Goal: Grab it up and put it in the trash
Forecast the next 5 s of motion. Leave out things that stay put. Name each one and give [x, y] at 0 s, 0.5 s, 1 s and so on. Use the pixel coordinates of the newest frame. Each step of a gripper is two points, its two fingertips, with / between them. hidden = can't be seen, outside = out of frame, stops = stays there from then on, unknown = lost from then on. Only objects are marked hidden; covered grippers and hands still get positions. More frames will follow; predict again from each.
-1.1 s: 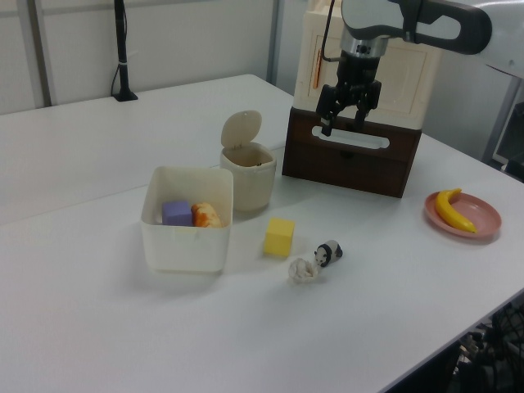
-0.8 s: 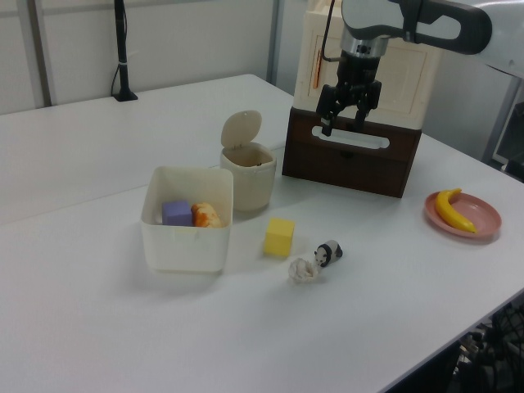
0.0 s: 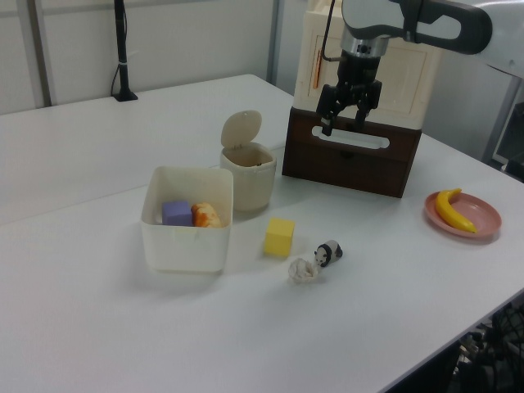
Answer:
crumpled white paper ball: [304, 271] [304, 271] [304, 271] [304, 271] [304, 271] [304, 271] [304, 271] [301, 264] [287, 208] [272, 160] [258, 152]
gripper: [357, 128]/[327, 135] [355, 130]/[326, 136] [348, 140]/[320, 147] [339, 156]/[316, 168] [326, 204]/[306, 221] [315, 236]/[298, 256] [308, 260]/[296, 278] [302, 266]/[302, 267] [293, 202]/[292, 202] [275, 156]/[274, 157] [264, 145]/[263, 145]

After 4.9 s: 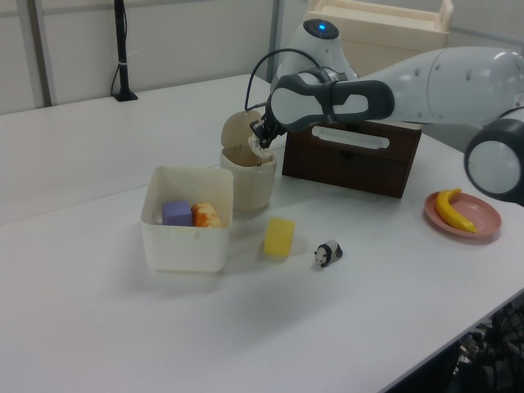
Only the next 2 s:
crumpled white paper ball: [260, 147] [254, 163] hidden hidden hidden
gripper: [264, 146]/[263, 146] [268, 141]/[253, 145] [294, 127]/[262, 131] [339, 134]/[308, 142] [356, 136]/[324, 144]

